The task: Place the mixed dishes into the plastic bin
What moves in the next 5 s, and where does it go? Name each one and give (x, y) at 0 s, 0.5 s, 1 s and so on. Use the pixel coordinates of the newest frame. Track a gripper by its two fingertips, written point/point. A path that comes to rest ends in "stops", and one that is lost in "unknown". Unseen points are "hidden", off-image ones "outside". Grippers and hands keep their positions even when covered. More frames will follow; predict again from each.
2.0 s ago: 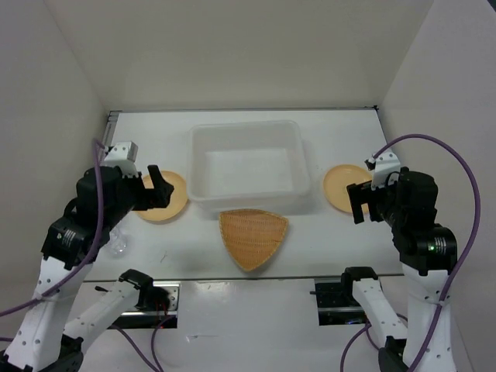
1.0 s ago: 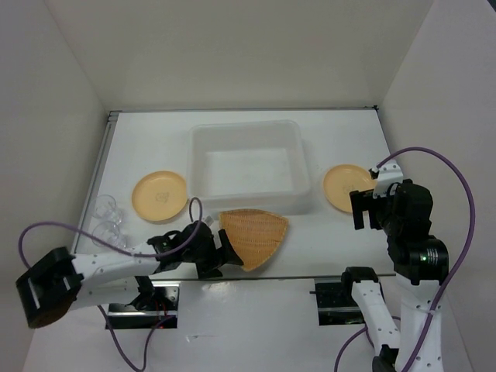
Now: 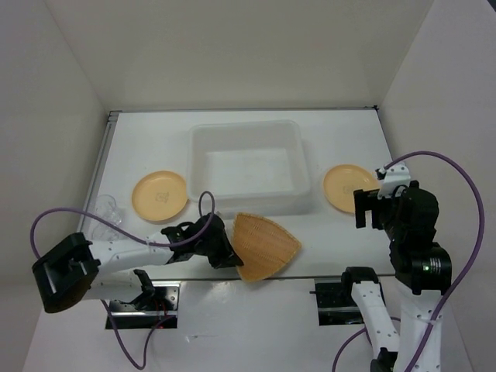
woven fan-shaped tray: (263, 246) (291, 152) (265, 151) (260, 153) (260, 163) stops
round tan plate: (351, 188) (351, 188) (351, 188) (351, 188) (351, 188) (351, 188) (351, 188) (350, 188) (349, 179) (375, 122) (305, 131)
robot's left gripper: (242, 263)/(242, 263) (264, 180)/(264, 180) (254, 172)/(254, 172) (252, 175)/(252, 175) (256, 184)/(270, 164) (213, 141)/(239, 129) (151, 160)/(185, 157) (162, 155)/(193, 154) (144, 145)/(173, 139) (141, 144)/(168, 134) (144, 166)/(169, 154)
robot's right gripper: (359, 203)/(393, 198) (366, 185)/(403, 186) (354, 199)/(391, 193) (354, 198)/(390, 192) (353, 191)/(389, 187) (344, 165)/(374, 166) (360, 178)/(387, 181) (366, 191)/(389, 197) (366, 192)/(366, 192) (399, 141)/(399, 141) (329, 116)/(329, 116)

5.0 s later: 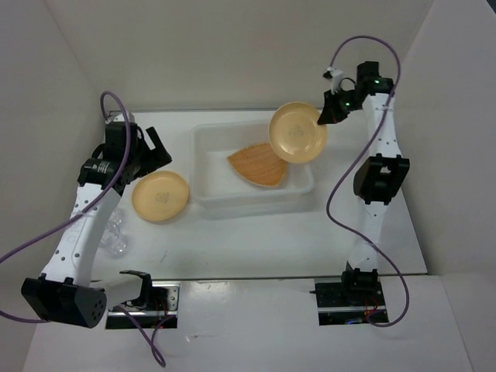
round tan plate: (298, 133) (268, 154) (262, 162) stops
round tan plate: (160, 196) (160, 196) (160, 196) (160, 196) (161, 196) (164, 187) (146, 131) (232, 110) (259, 133) (263, 155) (264, 159)
robot's left gripper: (144, 168)/(169, 155) (142, 176)/(167, 162) (138, 179)/(162, 164) (132, 198)/(155, 185) (130, 192)/(149, 180) (149, 190)/(151, 189) (129, 152)/(129, 152) (205, 101)/(205, 101) (235, 139)/(235, 139) (237, 149)/(239, 149) (212, 141)/(235, 138)
robot's right gripper: (319, 121)/(319, 121) (284, 138)/(284, 138) (270, 134)/(283, 122) (297, 102)/(316, 90) (295, 99)/(316, 87) (295, 99)/(317, 86) (310, 98)/(333, 88) stops

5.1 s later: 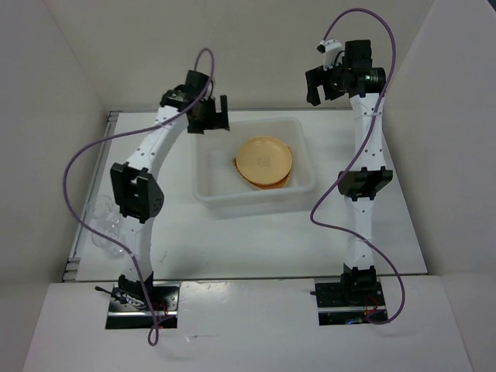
clear plastic cup: (108, 211) (108, 211) (108, 211) (108, 211) (107, 210) (104, 209) (104, 206) (111, 171) (158, 134) (214, 144) (215, 154)
robot's left gripper: (203, 131)/(227, 128) (124, 192)/(144, 173) (115, 207)/(132, 185) (113, 221)/(130, 201) (117, 211)/(124, 203) (98, 190)/(115, 172) (103, 204)/(119, 188) (113, 187)/(113, 187) (187, 80)/(187, 80) (220, 140)/(220, 140) (220, 151)/(228, 151)
robot's right gripper: (307, 98)/(329, 88) (302, 99)/(323, 88) (301, 99)/(323, 88) (301, 99)/(322, 89) (301, 99)/(323, 89) (301, 100)/(323, 90) (301, 102)/(323, 92) stops

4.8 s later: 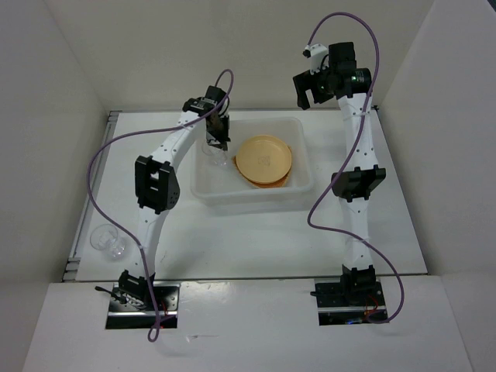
clear plastic cup: (109, 242) (109, 242) (109, 242) (109, 242) (109, 241) (114, 238) (131, 133) (212, 154) (217, 171) (212, 174) (212, 175)
robot's left gripper: (225, 148)/(225, 148) (187, 127)/(214, 125) (127, 213)/(150, 194) (116, 235)/(130, 207) (109, 236)/(120, 211) (119, 230)/(120, 229) (132, 124)/(133, 123) (230, 151)/(232, 151) (229, 179)/(231, 180) (218, 172)/(225, 175) (211, 126)/(237, 130)
robot's right gripper: (298, 103)/(320, 92) (297, 103)/(319, 92) (294, 105)/(315, 94) (274, 113)/(294, 101) (273, 115)/(293, 102) (273, 114)/(293, 102) (273, 114)/(294, 102) (277, 106)/(299, 93) (282, 103)/(305, 91) (281, 104)/(303, 91) (285, 101)/(308, 88)

